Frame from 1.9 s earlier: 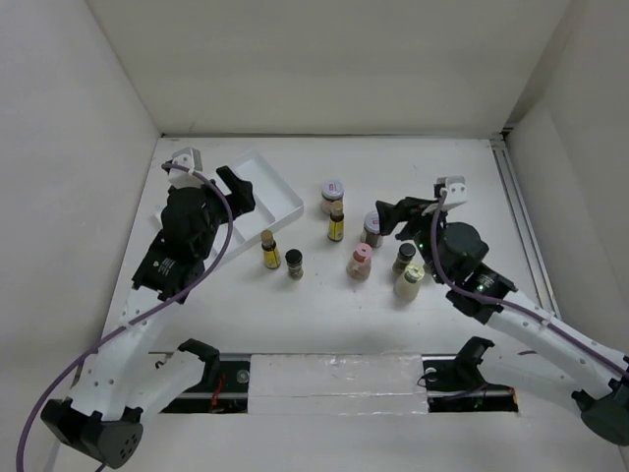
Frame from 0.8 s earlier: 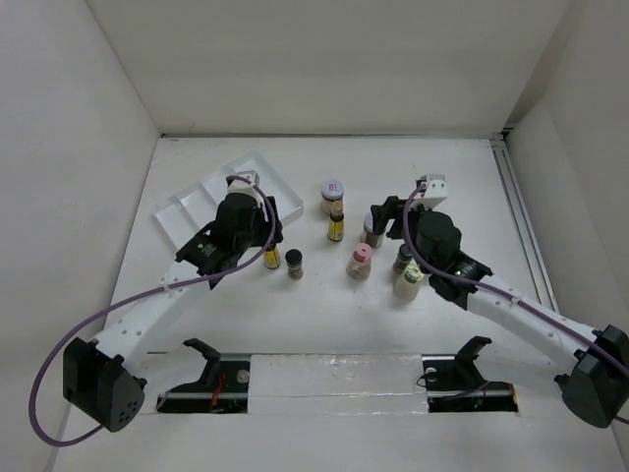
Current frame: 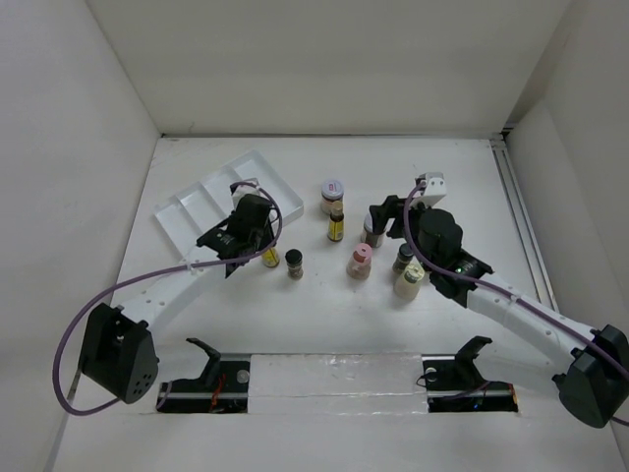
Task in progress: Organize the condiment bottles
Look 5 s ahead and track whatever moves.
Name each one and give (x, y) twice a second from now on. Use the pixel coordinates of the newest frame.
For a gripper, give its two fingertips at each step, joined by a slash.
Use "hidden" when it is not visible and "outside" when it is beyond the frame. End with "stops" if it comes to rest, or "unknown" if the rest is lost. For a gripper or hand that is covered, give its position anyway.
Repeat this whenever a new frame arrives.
yellow-label bottle: (268, 248) (243, 133) hidden (191, 191) (190, 191) (190, 191) (190, 191) (190, 191) (190, 191) (190, 191) hidden
yellow-label bottle: (336, 221) (336, 221) (336, 221) (336, 221) (336, 221) (336, 221) (338, 222) (339, 223) (306, 200) (249, 161) (211, 188)
robot's left gripper: (258, 236)/(268, 235) (227, 136)/(237, 130) (178, 170)/(186, 164) (181, 185)/(189, 179) (174, 185)/(193, 171) (232, 150)/(262, 138) (329, 198)/(354, 200) (334, 203)/(351, 205) (335, 205)/(345, 207) (262, 155)/(272, 153) (186, 184)/(195, 179)
robot's right gripper: (372, 205)/(397, 203) (369, 207)/(393, 204) (368, 207)/(392, 204) (367, 207)/(392, 204) (367, 208)/(391, 205) (370, 206)/(394, 204) (394, 202)/(414, 205) (394, 202)/(415, 206) (393, 202)/(415, 206) (391, 203)/(412, 205) (388, 204)/(409, 206)

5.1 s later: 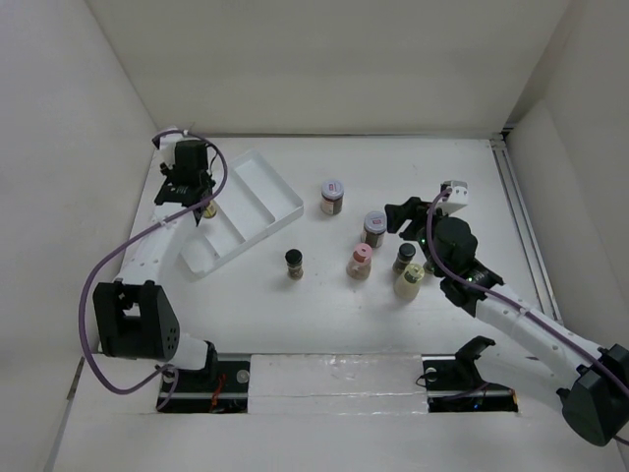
robot's left gripper: (188, 185)/(196, 180) (194, 193)/(203, 188) (189, 191)/(209, 181) (281, 191)/(308, 190) (282, 254)/(307, 253) (287, 254)/(302, 253) (234, 210)/(247, 202) (208, 229)/(219, 219) (206, 239)/(218, 228) (207, 221)/(230, 203) (296, 178)/(327, 173)

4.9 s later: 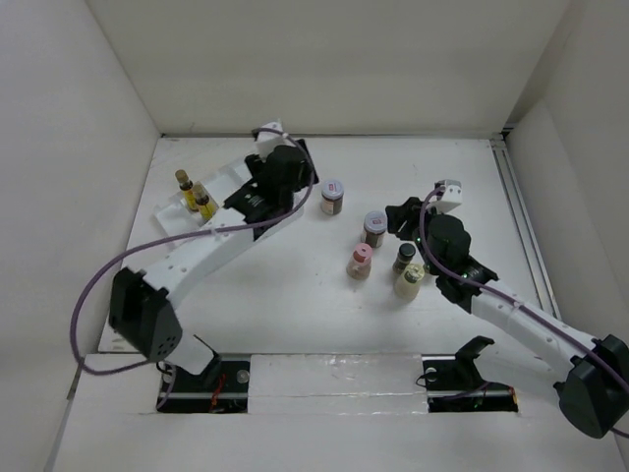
white-lidded brown jar: (332, 197) (332, 197) (327, 196) hidden (257, 168) stops
white-lidded brown jar: (374, 229) (374, 229) (374, 229) (374, 229) (374, 229) (374, 229) (374, 229) (374, 229) (372, 226) hidden (278, 193)
robot's left gripper: (275, 175)/(306, 166) (319, 193)/(348, 194) (316, 190)/(335, 190) (235, 156)/(254, 148) (247, 168)/(264, 162) (240, 157)/(267, 148) (334, 179)/(365, 184) (363, 213)/(392, 229) (365, 214)/(383, 224) (298, 175)/(319, 175) (267, 189)/(287, 185)
robot's right gripper: (388, 206)/(403, 208) (385, 203)/(412, 207) (382, 205)/(410, 208) (378, 209)/(405, 211) (377, 209)/(404, 211) (376, 209)/(405, 211) (429, 202)/(454, 214) (436, 202)/(460, 216) (434, 202)/(458, 216) (415, 208)/(440, 219) (403, 210)/(429, 218)

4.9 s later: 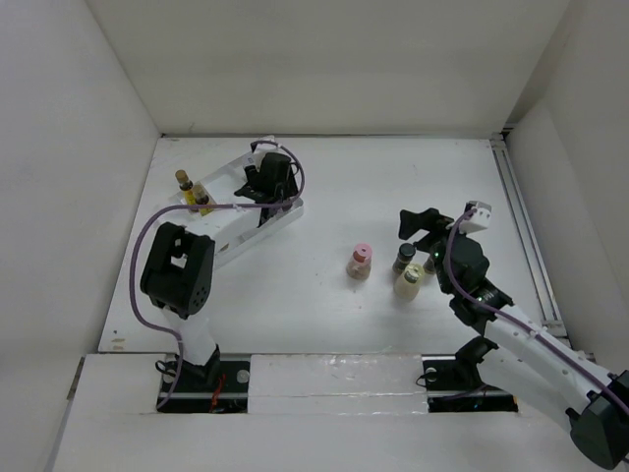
pink-capped bottle: (360, 262) (360, 262) (360, 262) (360, 262) (356, 251) hidden hidden hidden (227, 179) stops
robot's left gripper: (267, 188)/(286, 183) (262, 186)/(292, 178) (323, 191)/(357, 195) (345, 240)/(374, 252) (351, 245)/(366, 250) (248, 148)/(264, 141) (221, 174)/(234, 166) (217, 182)/(236, 170) (246, 155)/(270, 143) (377, 243)/(408, 259) (401, 254)/(427, 273)
robot's right gripper: (403, 210)/(429, 218) (399, 210)/(426, 218) (405, 206)/(431, 215) (410, 204)/(436, 214) (407, 205)/(434, 214) (400, 207)/(426, 214) (395, 208)/(420, 214) (393, 208)/(419, 215) (398, 208)/(419, 214) (448, 196)/(470, 208) (441, 199)/(464, 213)

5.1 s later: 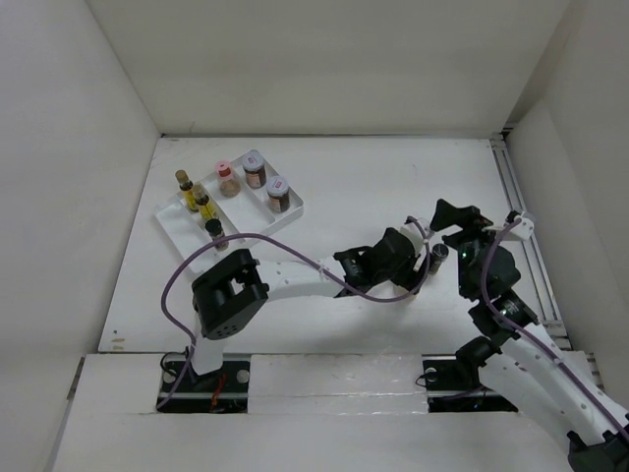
cream bottle with yellow cap: (409, 282) hidden hidden hidden hidden (241, 196) (241, 196) (241, 196) (241, 196) (241, 196) hidden
robot's left gripper: (401, 260)/(425, 277) (393, 268)/(406, 277) (263, 188)/(278, 183) (231, 196)/(243, 189) (229, 195)/(250, 182) (304, 188)/(330, 185) (383, 237)/(409, 254) (402, 243)/(412, 251) (332, 201)/(347, 203) (253, 194)/(266, 189) (243, 205)/(255, 199)
robot's right gripper: (441, 199)/(465, 213) (439, 199)/(463, 212) (424, 202)/(448, 213) (413, 204)/(437, 213) (411, 205)/(435, 213) (422, 205)/(435, 210) (439, 199)/(456, 209) (436, 200)/(454, 209) (431, 200)/(450, 210) (417, 205)/(436, 212) (413, 206)/(432, 213)

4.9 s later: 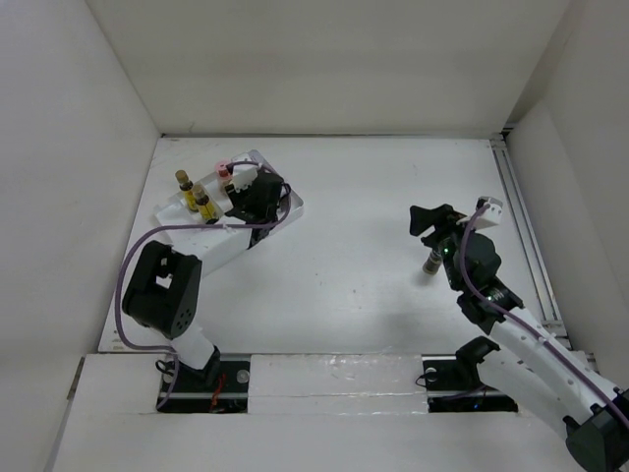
dark-capped spice jar: (435, 259) (435, 259) (435, 259) hidden (435, 259) hidden hidden hidden hidden hidden (171, 213)
robot's left gripper: (241, 202)/(253, 197) (240, 208)/(264, 198) (283, 183)/(313, 177) (400, 241)/(429, 258) (430, 243)/(451, 258) (397, 245)/(409, 253) (181, 146)/(193, 135) (130, 193)/(140, 182) (156, 205)/(166, 196) (158, 215)/(170, 204) (148, 215)/(172, 193)
robot's right gripper: (413, 206)/(433, 213) (411, 206)/(431, 213) (422, 208)/(423, 208) (462, 195)/(479, 203) (462, 198)/(480, 207) (461, 199)/(478, 207) (417, 203)/(436, 209) (412, 204)/(431, 209) (408, 204)/(427, 209) stops

